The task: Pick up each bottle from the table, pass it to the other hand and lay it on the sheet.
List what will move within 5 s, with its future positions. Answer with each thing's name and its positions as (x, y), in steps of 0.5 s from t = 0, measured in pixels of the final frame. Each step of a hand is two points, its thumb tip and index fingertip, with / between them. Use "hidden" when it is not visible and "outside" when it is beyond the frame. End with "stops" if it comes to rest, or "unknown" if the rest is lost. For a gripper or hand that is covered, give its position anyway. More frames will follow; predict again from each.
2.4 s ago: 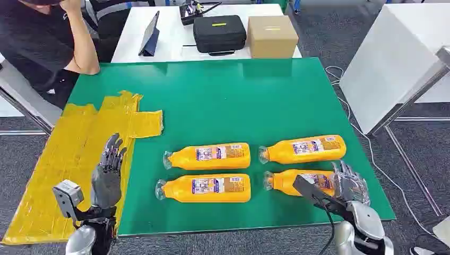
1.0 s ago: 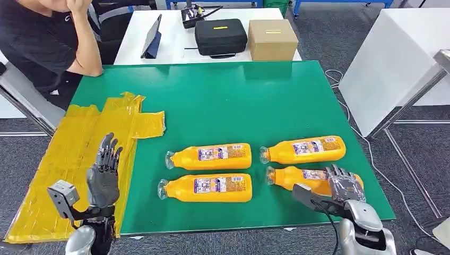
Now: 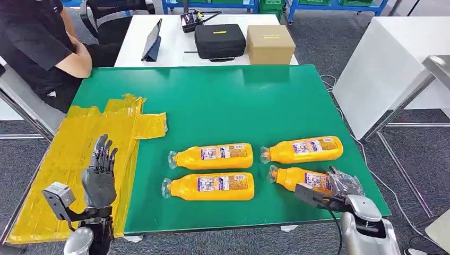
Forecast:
orange detergent bottle: (314, 183) (312, 153) (310, 124) (307, 94) (241, 98) (184, 105) (166, 118) (154, 122) (146, 123) (138, 125) (139, 121)
left robot hand: (86, 173)/(104, 135) (85, 171)/(103, 133) (84, 169)/(101, 131) (82, 167)/(100, 128) (111, 154)/(119, 113) (139, 145)/(134, 103) (158, 147)/(130, 111) (150, 146)/(120, 116) (118, 143)/(109, 116) (87, 140)/(98, 116) (72, 136)/(95, 111)
right robot hand: (316, 194)/(329, 169) (310, 170)/(329, 142) (304, 146)/(328, 116) (298, 122)/(328, 89) (248, 124)/(264, 91) (203, 128)/(209, 96) (179, 140)/(191, 110) (170, 143)/(182, 111) (165, 145)/(176, 110) (159, 147)/(170, 110) (160, 143)/(171, 108)

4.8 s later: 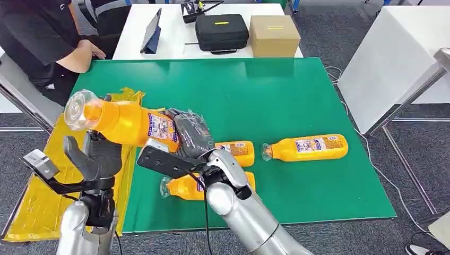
orange detergent bottle: (133, 126) (147, 114) (148, 99) (120, 103) (115, 113) (110, 123) (105, 133) (105, 133) (108, 135) (112, 141) (114, 145)
left robot hand: (68, 139)/(91, 116) (79, 131)/(101, 104) (133, 139)/(124, 106) (150, 146)/(120, 113) (145, 147)/(120, 112) (139, 149)/(120, 111) (134, 151)/(121, 111) (134, 151)/(122, 111) (134, 151)/(122, 112) (135, 158)/(122, 118) (135, 163)/(122, 123)
right robot hand: (156, 148)/(167, 110) (165, 136)/(178, 104) (165, 123)/(178, 94) (141, 127)/(155, 97) (136, 136)/(149, 106) (131, 145)/(144, 115) (127, 154)/(139, 124) (127, 154)/(139, 124) (128, 155)/(140, 125) (130, 160)/(134, 129) (131, 165)/(130, 132)

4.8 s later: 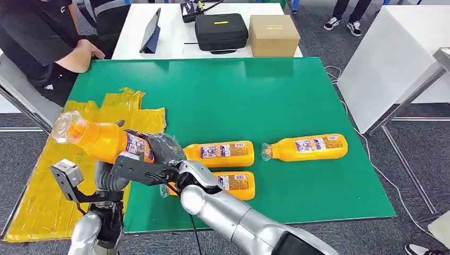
orange detergent bottle: (114, 144) (113, 148) (120, 146) (127, 149) (123, 141) (119, 133) (119, 127) (126, 137) (125, 156) stops
left robot hand: (135, 162)/(122, 122) (135, 166)/(121, 125) (146, 162)/(132, 119) (151, 161)/(133, 123) (141, 155)/(129, 116) (131, 148)/(125, 109) (132, 142)/(126, 104) (137, 151)/(135, 116) (138, 169)/(134, 138) (137, 173)/(127, 138) (128, 170)/(114, 136)
right robot hand: (131, 163)/(131, 131) (131, 167)/(129, 134) (150, 161)/(154, 122) (195, 140)/(204, 97) (216, 132)/(222, 88) (238, 123)/(240, 79) (238, 111)/(240, 69) (225, 100)/(225, 60) (214, 102)/(212, 63) (204, 111)/(200, 72) (203, 117)/(199, 78)
human hand (person's right) on the left: (97, 47)/(105, 57) (97, 47)/(105, 57) (97, 47)/(105, 57) (97, 47)/(105, 57) (97, 47)/(105, 57) (97, 47)/(105, 57) (97, 47)/(105, 57) (97, 47)/(105, 57) (97, 47)/(105, 57) (98, 40)/(106, 49) (96, 16)/(103, 21)

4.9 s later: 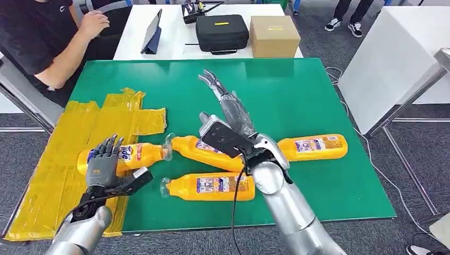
orange detergent bottle: (123, 158) (124, 160) (124, 160) (75, 127) (105, 38) (131, 43) stops
orange detergent bottle: (209, 187) (209, 187) (209, 187) (209, 187) (209, 187) (210, 187) (214, 183) (215, 178) (209, 161) (200, 126) (190, 90)
left robot hand: (134, 175)/(122, 138) (107, 151)/(85, 127) (62, 144)/(41, 114) (30, 132)/(31, 103) (25, 130)/(27, 101) (24, 128)/(26, 99) (23, 126)/(26, 97) (24, 124)/(27, 94) (41, 122)/(41, 92) (80, 120)/(72, 91) (118, 118)/(102, 90)
right robot hand: (203, 115)/(199, 76) (203, 123)/(200, 85) (197, 156)/(206, 109) (200, 178)/(211, 146) (199, 193)/(210, 163) (203, 199)/(214, 169) (210, 195)/(221, 168) (215, 191)/(226, 167) (216, 176)/(224, 151) (213, 146)/(217, 116) (210, 116)/(211, 82)
human hand (person's right) on the left: (101, 12)/(108, 18) (78, 30)/(86, 36) (108, 137)/(95, 149) (63, 108)/(51, 120) (117, 57)/(128, 63) (117, 45)/(127, 51) (113, 45)/(120, 51) (96, 30)/(104, 35) (79, 15)/(91, 18) (94, 30)/(103, 35) (109, 45)/(115, 52)

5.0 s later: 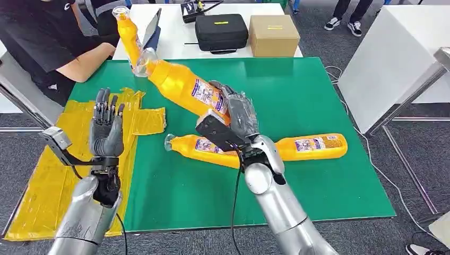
orange detergent bottle: (190, 90) (151, 89) (141, 111) (135, 118) (135, 126) (138, 127) (138, 127) (117, 120) (99, 105) (102, 123) (119, 150)
left robot hand: (118, 118)/(102, 90) (147, 123)/(122, 97) (146, 137)/(121, 99) (142, 125)/(122, 91) (149, 130)/(128, 92) (154, 131)/(138, 101) (155, 130)/(142, 102) (136, 120)/(116, 93) (121, 111)/(100, 82) (128, 136)/(128, 101) (142, 163)/(146, 133)
right robot hand: (210, 116)/(211, 82) (169, 111)/(175, 82) (151, 130)/(161, 105) (145, 137)/(156, 112) (144, 145)/(154, 120) (145, 148)/(156, 120) (143, 154)/(153, 119) (169, 127)/(184, 88) (195, 108)/(208, 71) (195, 110)/(204, 74) (192, 120)/(196, 82)

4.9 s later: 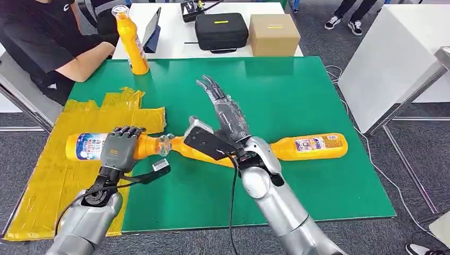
orange detergent bottle: (117, 147) (125, 163) (132, 160) (136, 159) (133, 161) (116, 144) (104, 98) (126, 58) stops
left robot hand: (141, 158)/(144, 130) (146, 180)/(153, 148) (155, 182)/(154, 147) (139, 165)/(128, 131) (85, 130)/(65, 96) (52, 119)/(33, 80) (50, 119)/(33, 80) (47, 120)/(31, 80) (50, 116)/(36, 75) (51, 113)/(39, 72) (51, 113)/(39, 72)
right robot hand: (193, 119)/(197, 82) (188, 122)/(191, 85) (182, 121)/(186, 86) (183, 123)/(187, 90) (195, 135)/(206, 107) (204, 152)/(221, 126) (206, 156)/(222, 131) (209, 162)/(224, 137) (208, 163)/(220, 138) stops
human hand (person's right) on the left: (109, 45)/(115, 52) (109, 45)/(115, 52) (108, 33)/(114, 42) (80, 25)/(78, 28) (69, 70)/(53, 75) (99, 123)/(91, 146) (96, 88)/(96, 109) (122, 70)/(129, 81) (110, 48)/(117, 56) (104, 37)/(111, 43) (105, 43)/(111, 49)

